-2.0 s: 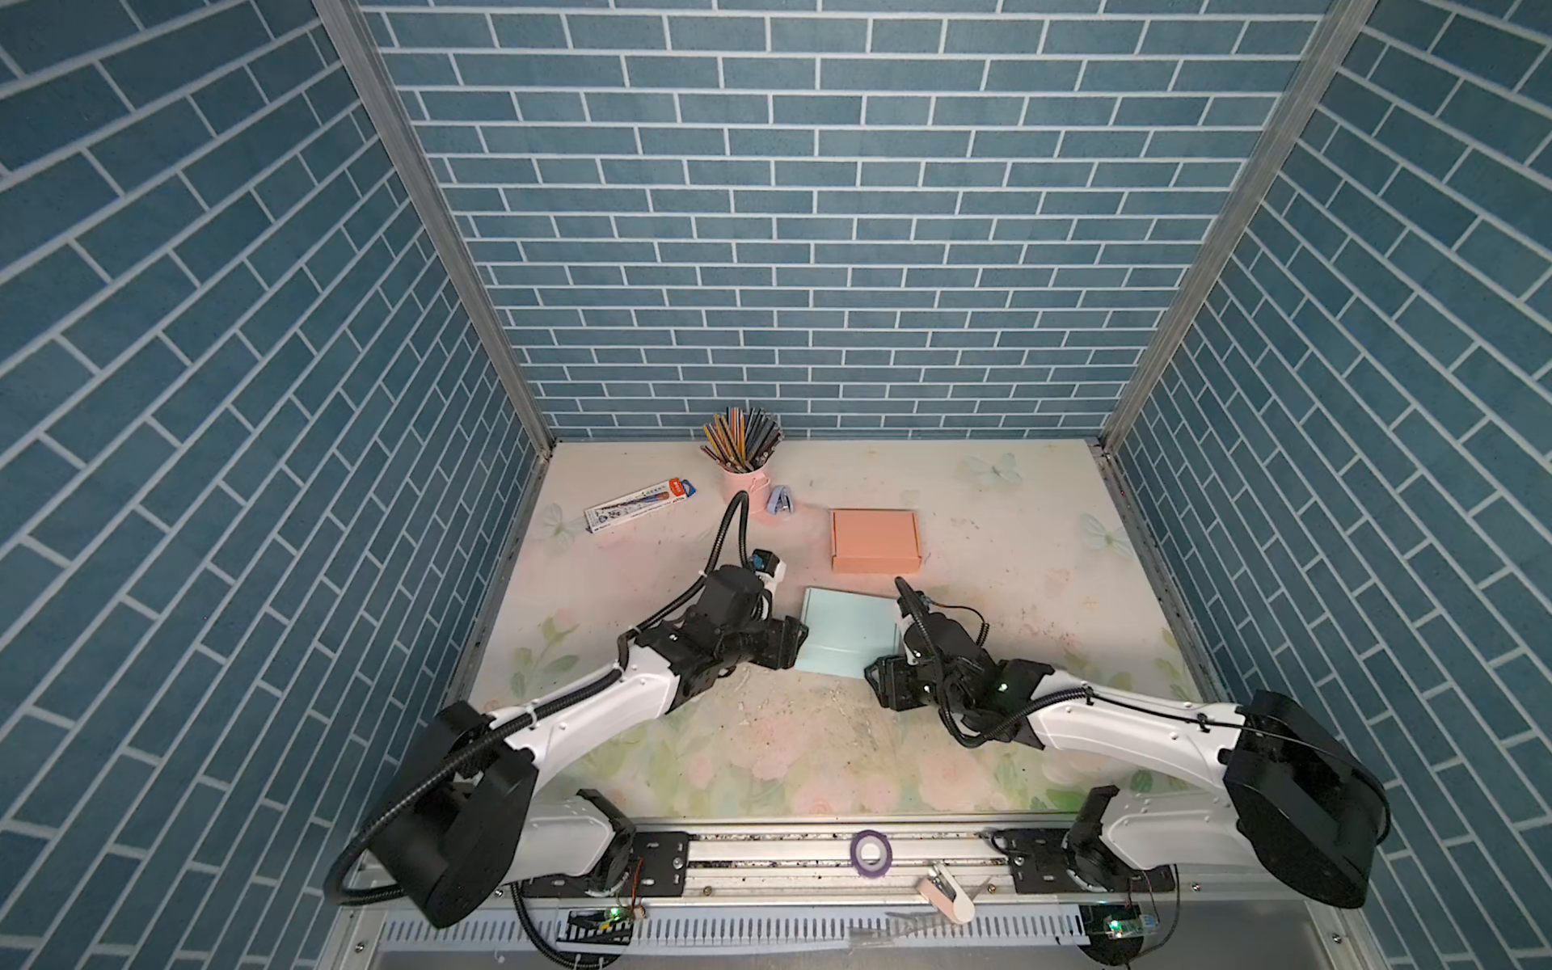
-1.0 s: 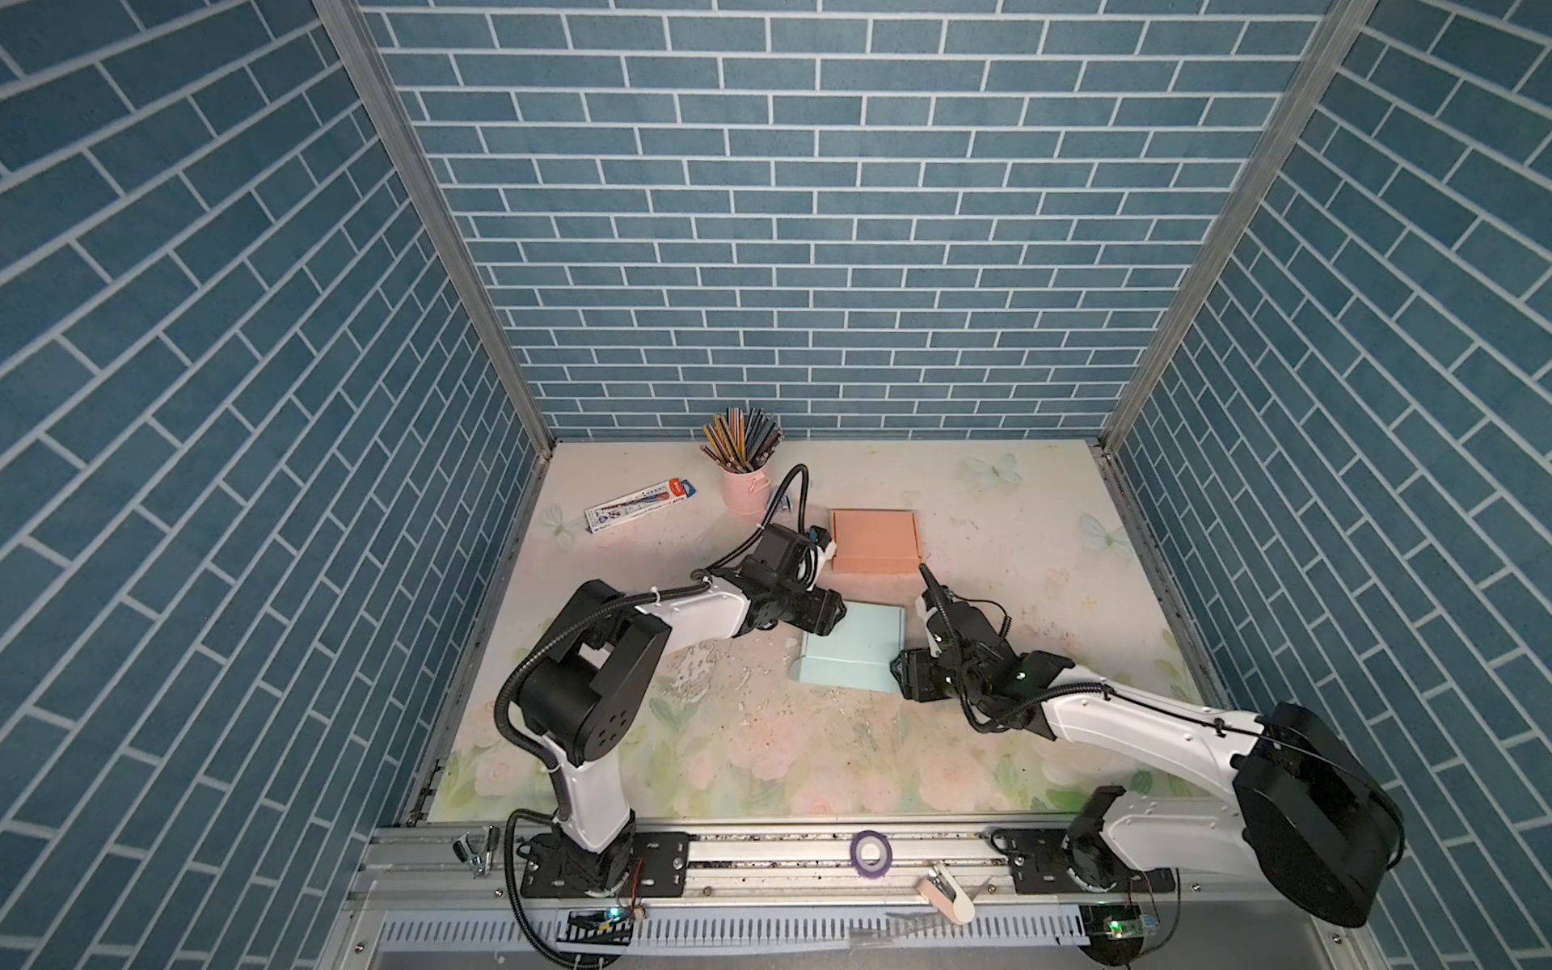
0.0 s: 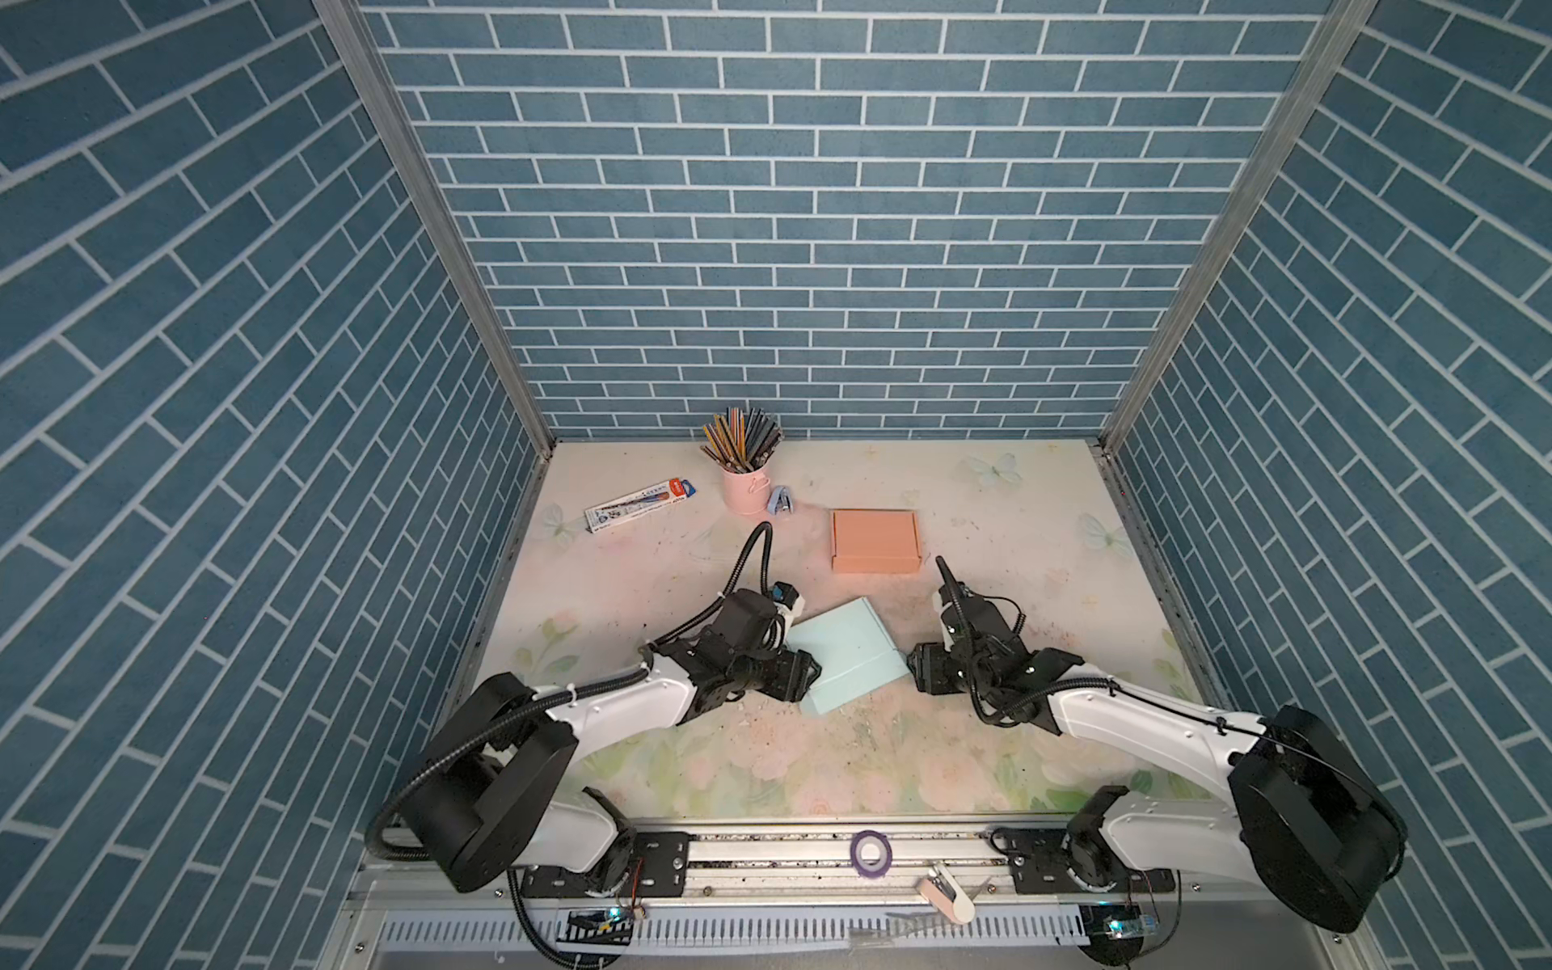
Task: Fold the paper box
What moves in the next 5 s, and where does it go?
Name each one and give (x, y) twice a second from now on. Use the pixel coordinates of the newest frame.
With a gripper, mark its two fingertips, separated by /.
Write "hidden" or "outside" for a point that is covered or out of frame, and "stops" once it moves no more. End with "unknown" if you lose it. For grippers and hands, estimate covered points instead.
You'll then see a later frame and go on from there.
mint green paper box: (846, 655) (845, 655) (845, 655) (853, 661) (866, 677) (871, 684) (869, 684) (862, 682) (854, 674) (841, 662) (834, 657)
robot's left gripper: (787, 659)/(819, 671) (790, 606)/(823, 620) (808, 602)/(839, 612) (807, 629)/(836, 637) (828, 664)/(856, 675) (825, 657)/(853, 668) (809, 653)/(835, 661) (804, 656)/(826, 663) (796, 651)/(815, 656) stops
robot's right gripper: (909, 660)/(943, 657) (906, 645)/(938, 643) (885, 697)/(912, 695) (874, 686)/(897, 688) (895, 675)/(919, 679) (897, 675)/(918, 679) (898, 678)/(917, 681) (896, 677)/(912, 679) (884, 657)/(897, 659) (854, 631)/(870, 633) (827, 625)/(851, 625)

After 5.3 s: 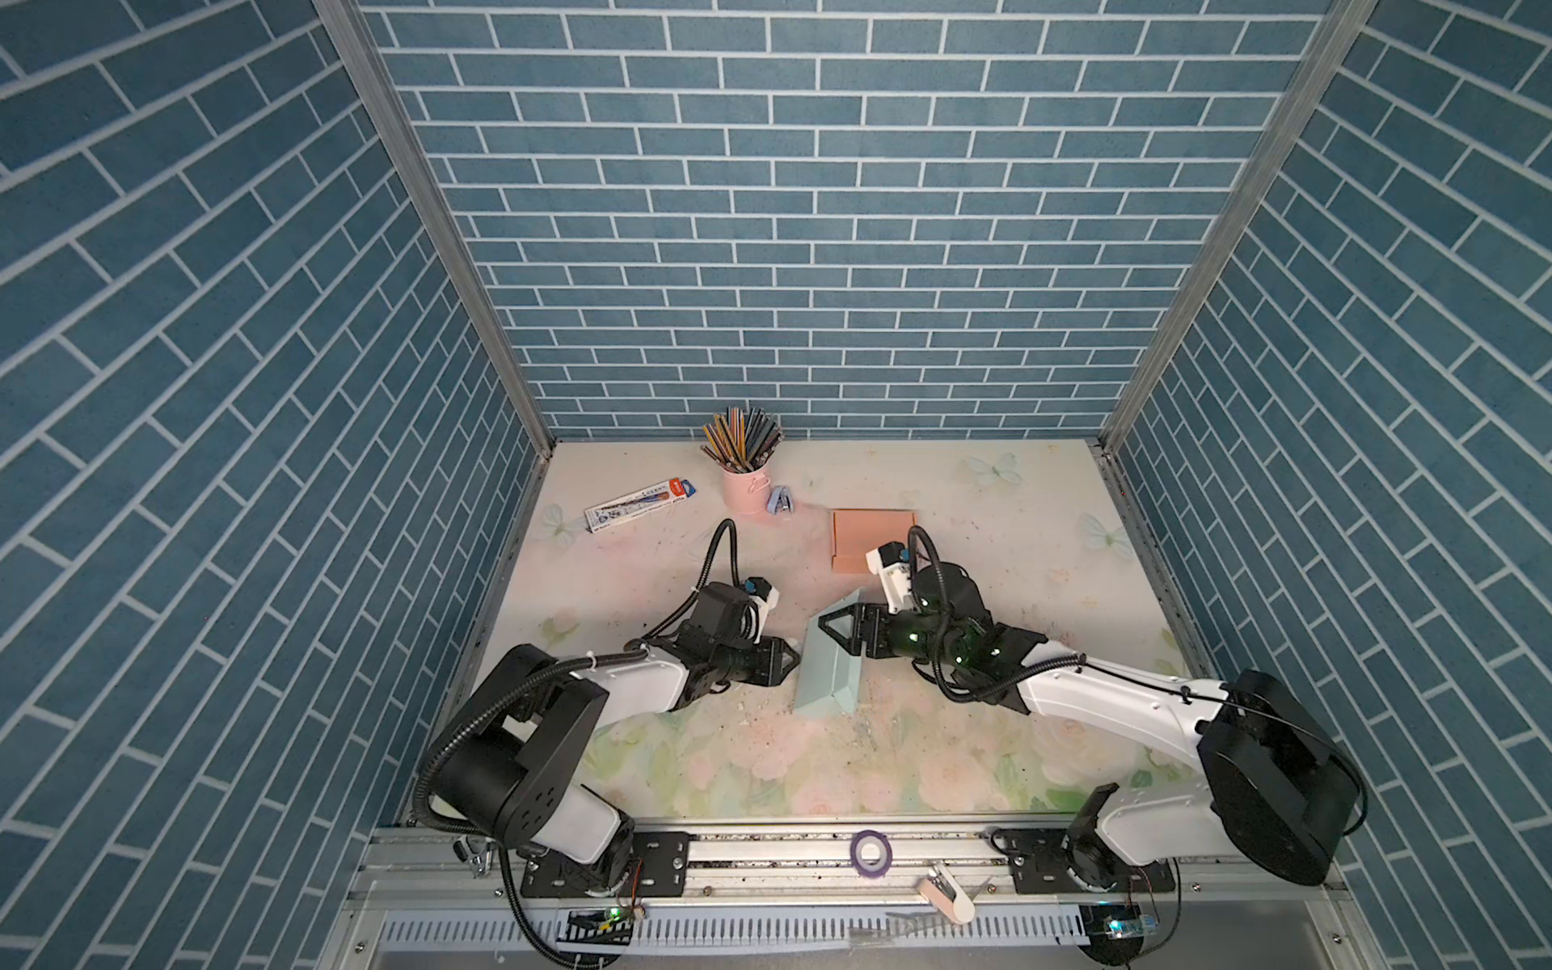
mint green paper box: (829, 655) (814, 650) (815, 650) (812, 649) (810, 648) (810, 649) (810, 649) (810, 651) stops
robot's left gripper: (778, 656)/(798, 659) (767, 656)/(786, 658) (763, 653)/(782, 654) (741, 633)/(768, 638) (752, 630)/(789, 641) (747, 628)/(786, 639) (740, 619)/(779, 629) stops
robot's right gripper: (820, 622)/(845, 622) (806, 616)/(833, 615) (799, 616)/(826, 615) (829, 615)/(860, 603) (841, 625)/(860, 591) (821, 600)/(828, 565) (817, 596)/(822, 563) (816, 597)/(818, 577) stops

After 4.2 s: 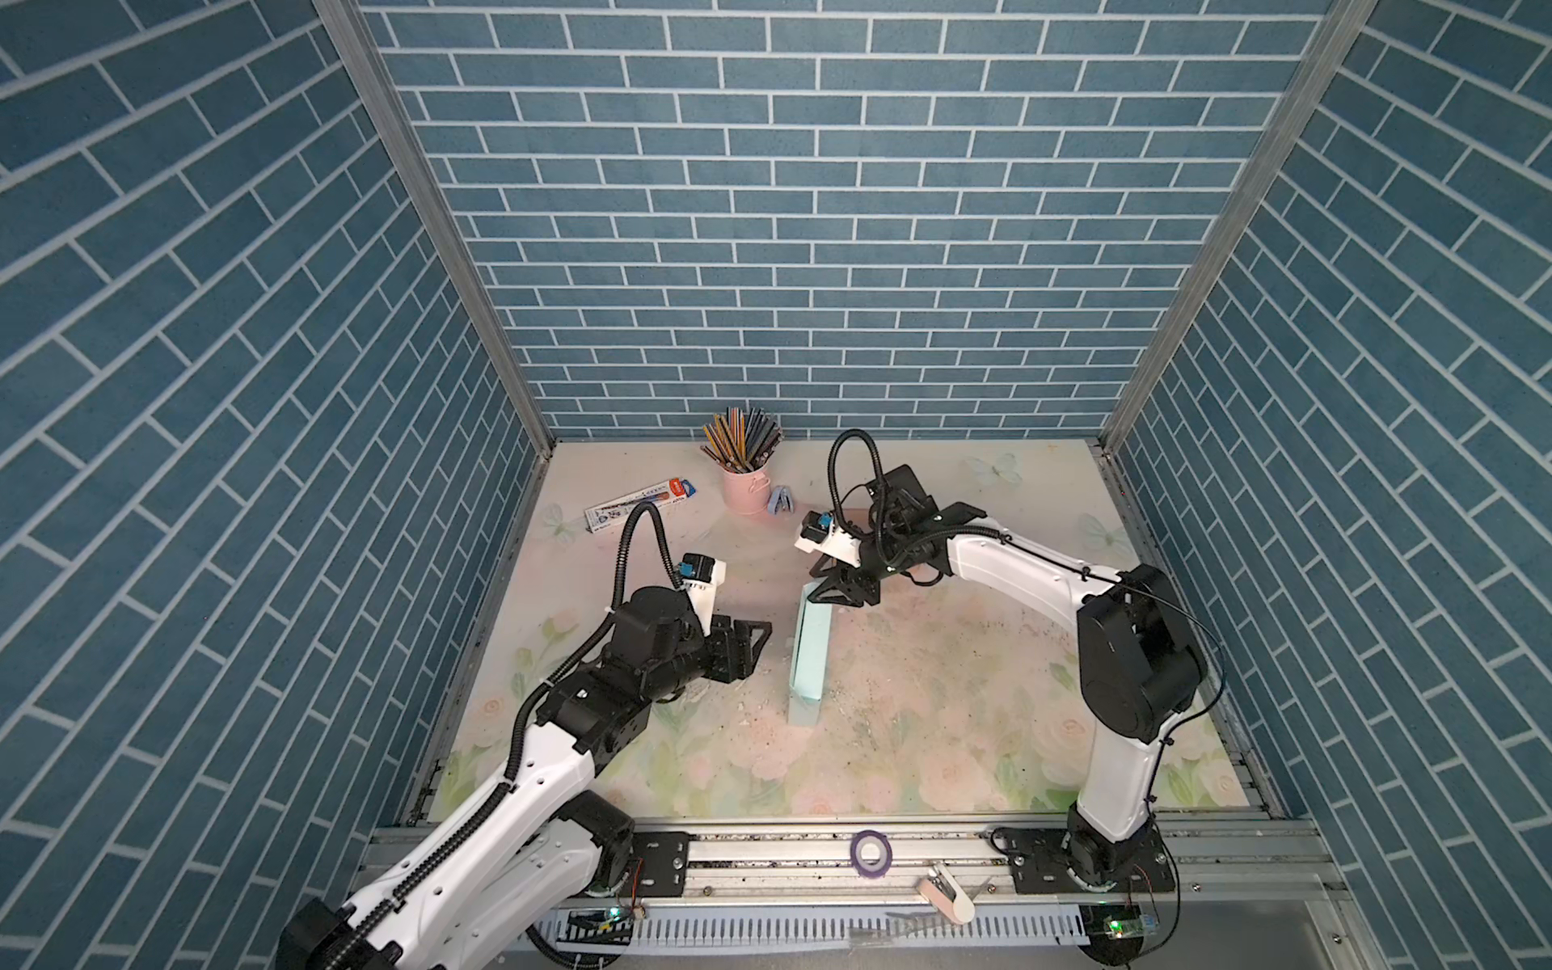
robot's left gripper: (732, 620)/(770, 627) (732, 620)/(769, 627) (730, 621)/(767, 627) (728, 623)/(765, 629) (728, 629)/(764, 637) (738, 642)/(771, 652) (745, 647)/(778, 656) (761, 629)/(785, 637) stops
robot's right gripper: (810, 598)/(812, 575) (807, 596)/(808, 577) (806, 590)/(806, 586) (826, 606)/(826, 604) (849, 616)/(850, 615) (873, 625)/(874, 624) (889, 625)/(893, 623) (889, 626)/(895, 623) (889, 628)/(893, 625) (876, 626)/(881, 624) (874, 627)/(877, 625)

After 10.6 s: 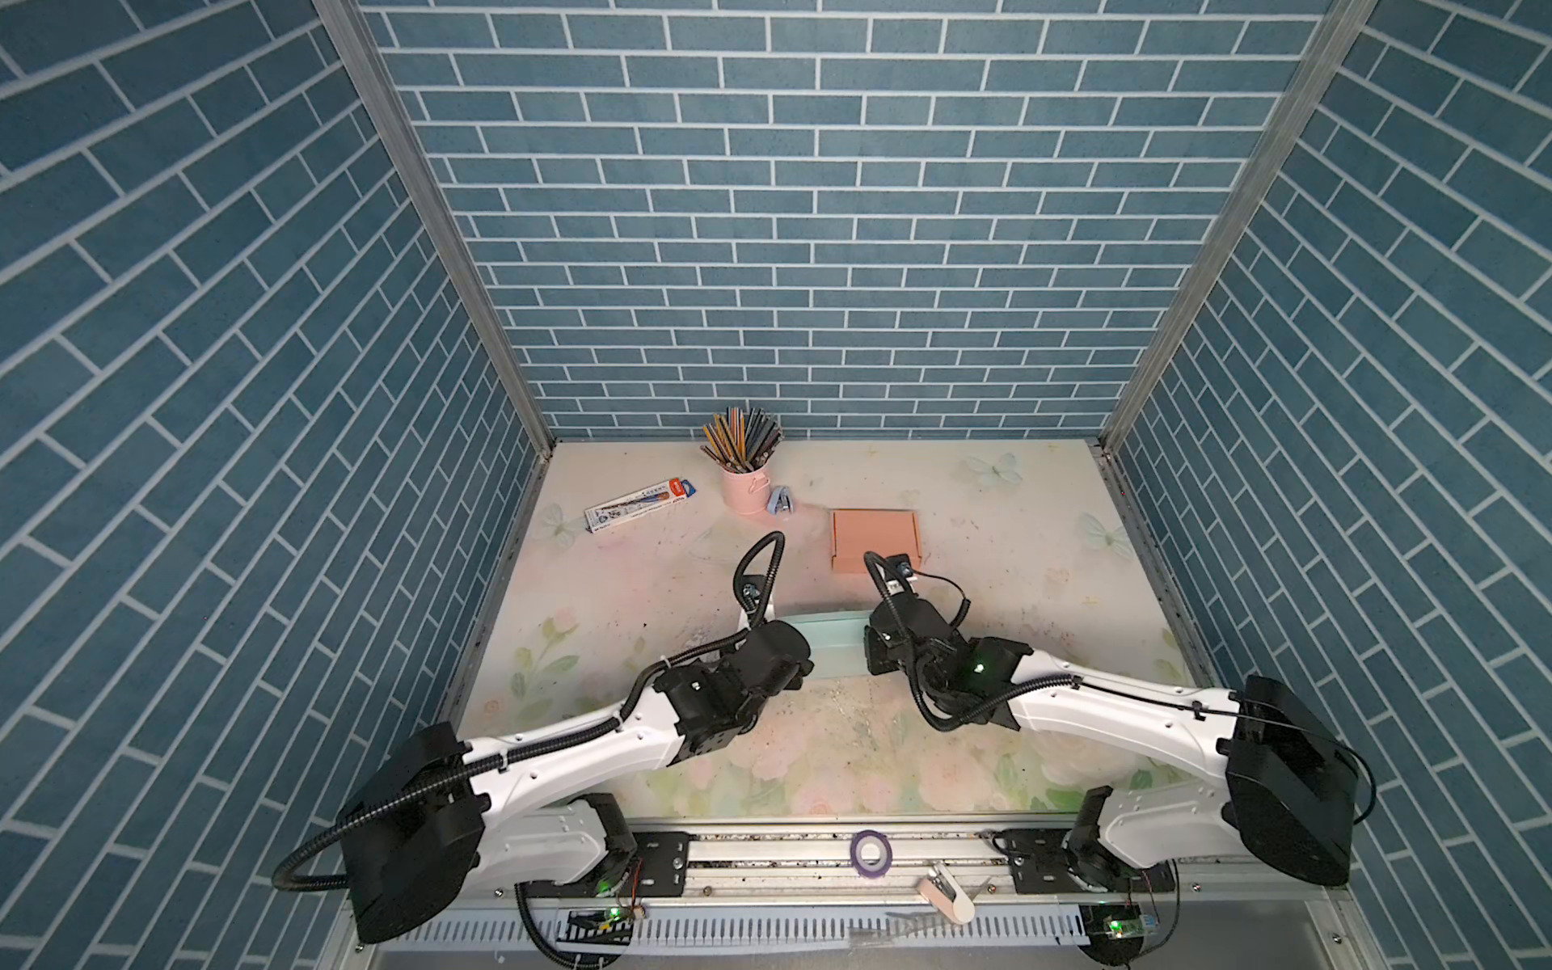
mint green paper box: (827, 643) (832, 645) (846, 647) (858, 645) (866, 647) stops
robot's left gripper: (782, 634)/(783, 634) (788, 635)/(788, 635) (800, 633)/(801, 633) (811, 634)/(812, 634) (819, 635)/(819, 635) (819, 636)/(820, 636) (818, 639)/(831, 641) (812, 651)/(856, 663) (798, 610)/(841, 611) (805, 622)/(846, 623) (812, 630)/(852, 630)
robot's right gripper: (869, 621)/(878, 619) (876, 624)/(884, 623) (874, 633)/(900, 628) (896, 626)/(932, 618) (901, 594)/(941, 591) (893, 610)/(928, 608) (896, 616)/(925, 616) (899, 618)/(925, 619) stops

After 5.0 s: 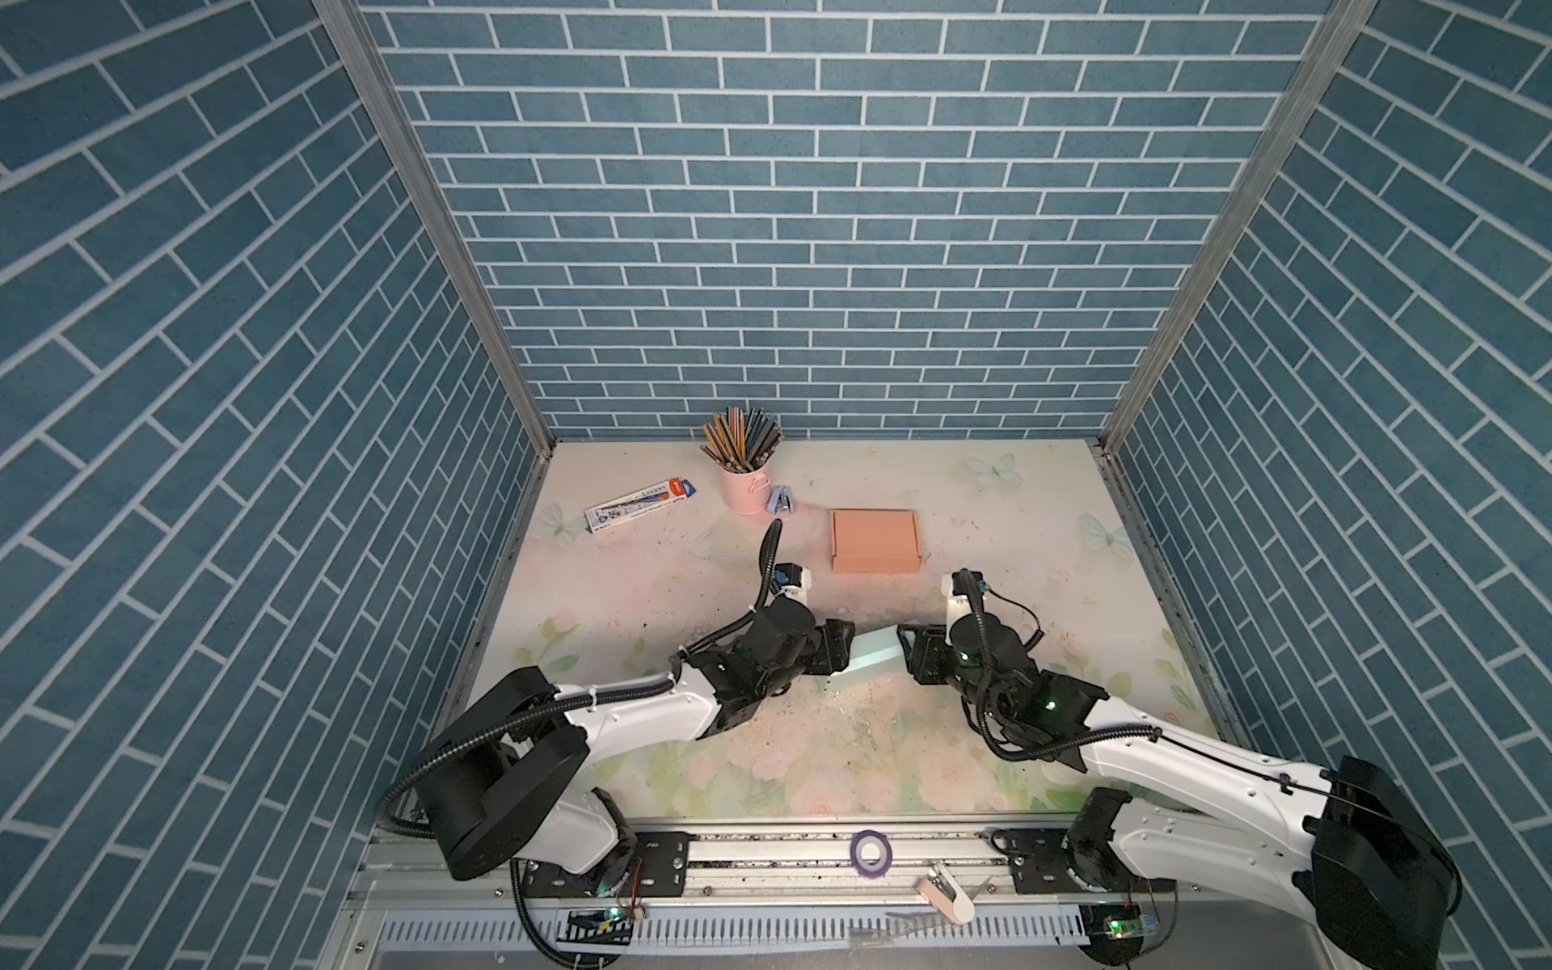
robot's left gripper: (812, 630)/(852, 630) (810, 628)/(850, 627) (807, 622)/(847, 623) (806, 617)/(848, 623) (808, 615)/(851, 623) (811, 615)/(853, 625) (811, 614)/(854, 624) (812, 614)/(854, 625) (814, 613)/(856, 625) (802, 614)/(850, 630) (800, 657)/(848, 675)

